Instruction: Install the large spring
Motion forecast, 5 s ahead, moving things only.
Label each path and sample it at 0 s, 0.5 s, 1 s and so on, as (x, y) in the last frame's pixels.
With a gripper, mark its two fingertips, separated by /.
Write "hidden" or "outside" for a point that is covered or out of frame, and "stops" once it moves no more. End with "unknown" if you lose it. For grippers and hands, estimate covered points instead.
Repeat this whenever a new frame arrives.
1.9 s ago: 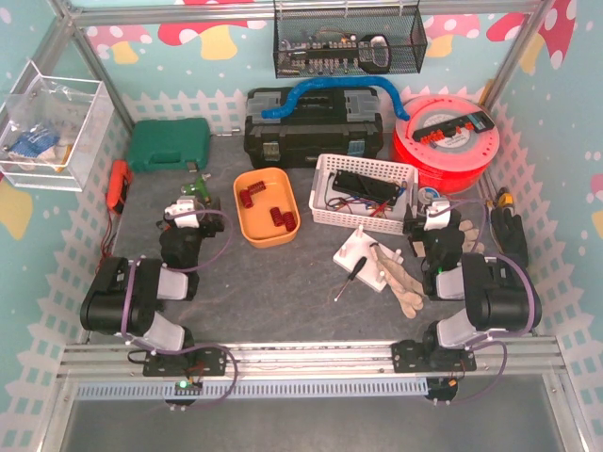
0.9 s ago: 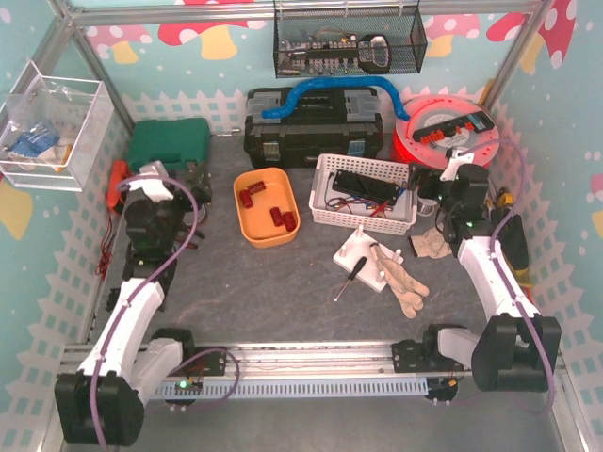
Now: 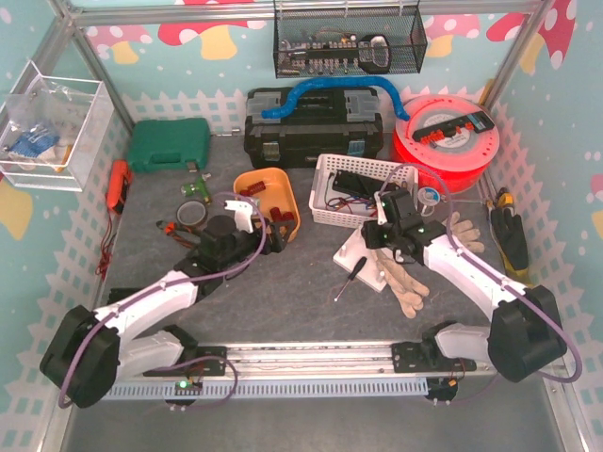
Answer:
beige work glove: (400, 282) (400, 282) (400, 282) (398, 278) (414, 258) (448, 246) (451, 246) (435, 243) stops
robot's left gripper: (269, 220)/(294, 224) (266, 228)/(295, 236) (264, 225)/(292, 233) (261, 224)/(290, 232) (263, 225)/(290, 235) (268, 226)/(294, 238) (273, 231)/(298, 243) (286, 235)/(306, 245) (328, 266)/(341, 274) (341, 276)/(350, 282) (344, 278)/(354, 284)
robot's right gripper: (362, 232)/(380, 229) (369, 243)/(382, 241) (366, 246)/(378, 244) (375, 237)/(376, 237) (419, 214)/(421, 214) (471, 196)/(473, 197) (456, 206)/(470, 212) (423, 197)/(451, 207) (384, 214)/(413, 216) (392, 214)/(421, 215) (391, 214)/(421, 215)

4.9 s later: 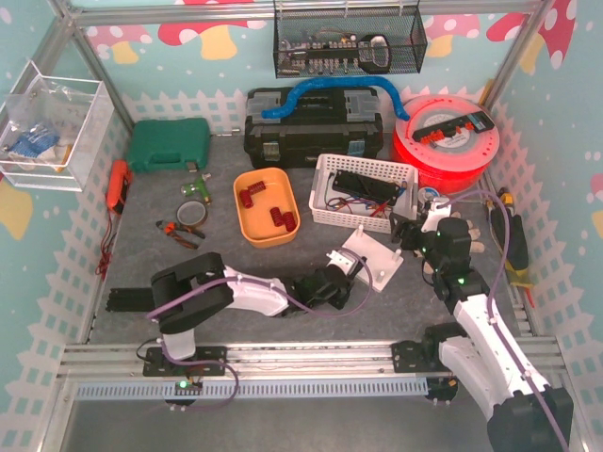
black-handled screwdriver: (351, 277) (351, 277) (351, 276) (334, 253) (236, 240) hidden hidden hidden hidden hidden hidden
robot's left gripper: (344, 277)/(354, 284) (344, 280)/(352, 286) (346, 283)/(347, 284) (332, 263)/(333, 264) (231, 251)/(233, 250) (184, 264)/(185, 262) (180, 272)/(180, 270) (181, 272)/(186, 261) (192, 224)/(204, 211) (251, 209)/(262, 204) (267, 216)/(278, 212)
robot's right gripper: (391, 214)/(421, 216) (391, 214)/(420, 215) (392, 214)/(421, 215) (381, 209)/(410, 209) (380, 214)/(408, 214) (345, 234)/(371, 225) (345, 233)/(372, 223) (348, 230)/(377, 221) stops

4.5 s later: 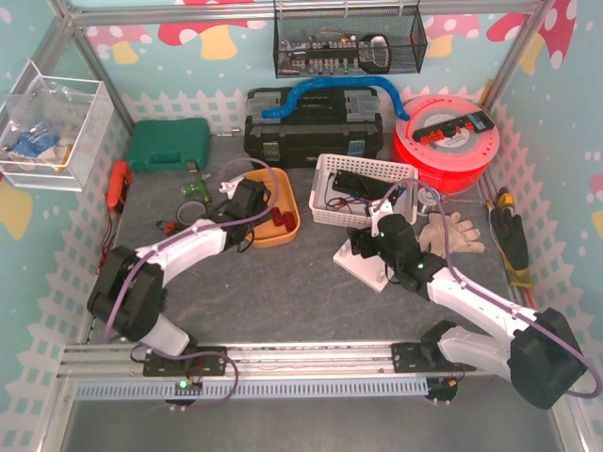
red spring: (276, 217) hidden hidden hidden hidden (292, 227) (303, 248) (310, 247) (335, 240) hidden hidden
robot's left gripper: (251, 209)/(262, 204) (267, 216)/(278, 212) (271, 218)/(282, 214) (272, 219)/(281, 215) (268, 201)/(278, 200) (295, 228)/(303, 235) (301, 244)/(309, 254) (304, 245)/(311, 255) (291, 230)/(316, 260) (279, 223)/(309, 247) (274, 220)/(306, 243)
robot's right gripper: (348, 229)/(378, 220) (350, 227)/(380, 219) (350, 227)/(380, 219) (351, 226)/(381, 219) (353, 223)/(384, 216) (327, 219)/(350, 209) (305, 250)/(319, 239) (300, 251)/(306, 245) (315, 242)/(321, 238) (376, 238)/(386, 239) (400, 239)/(409, 241)

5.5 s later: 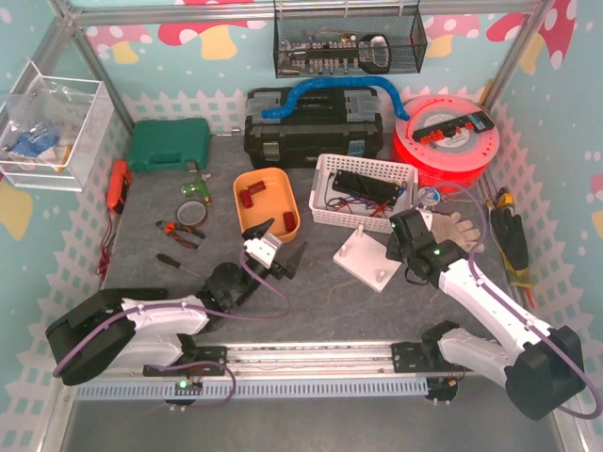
robot's left gripper: (274, 220)/(306, 243) (274, 219)/(305, 242) (272, 219)/(304, 241) (248, 202)/(283, 210) (239, 185)/(264, 178) (247, 193)/(260, 188) (244, 197)/(256, 192) (243, 201)/(255, 197) (244, 202)/(254, 198) (244, 203)/(253, 200) (245, 195)/(254, 191)
robot's right gripper: (398, 242)/(407, 244) (395, 246)/(404, 248) (391, 247)/(403, 250) (378, 212)/(405, 214) (358, 212)/(390, 210) stops

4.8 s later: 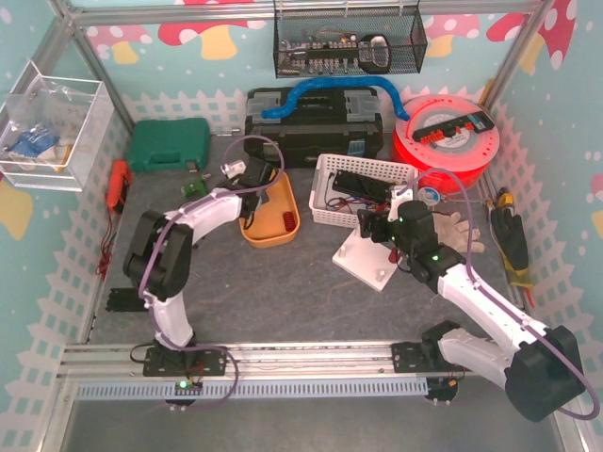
red spring: hidden (282, 209) (296, 230) (297, 234) (299, 236) (302, 236) (337, 222) (354, 217) hidden hidden hidden
robot's left gripper: (241, 196)/(250, 192) (272, 205)/(282, 205) (295, 229)/(303, 236) (297, 233)/(304, 242) (297, 234)/(305, 243) (294, 231)/(305, 243) (276, 218)/(305, 241) (269, 212)/(300, 231) stops
robot's right gripper: (359, 211)/(390, 209) (350, 211)/(377, 206) (322, 223)/(337, 215) (297, 232)/(308, 225) (293, 232)/(301, 226) (295, 234)/(300, 230) (333, 212)/(342, 209) (353, 218)/(363, 217) (355, 218)/(365, 217) (354, 223)/(363, 221) (351, 225)/(365, 222)

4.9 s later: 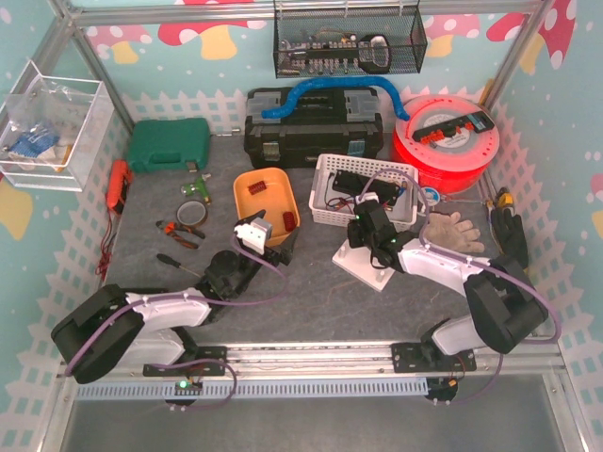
red spring: (256, 187) (256, 187) (256, 187) hidden hidden hidden hidden hidden hidden (267, 193) (271, 187)
robot's left gripper: (265, 211)/(298, 228) (263, 210)/(296, 226) (244, 191)/(276, 196) (253, 186)/(267, 193) (249, 183)/(260, 193) (247, 182)/(257, 191) (250, 183)/(259, 192) (256, 189)/(264, 197) (257, 191)/(266, 200) (260, 194)/(267, 200) (262, 183)/(270, 189)
robot's right gripper: (352, 224)/(365, 222) (348, 212)/(371, 208) (353, 209)/(385, 202) stops

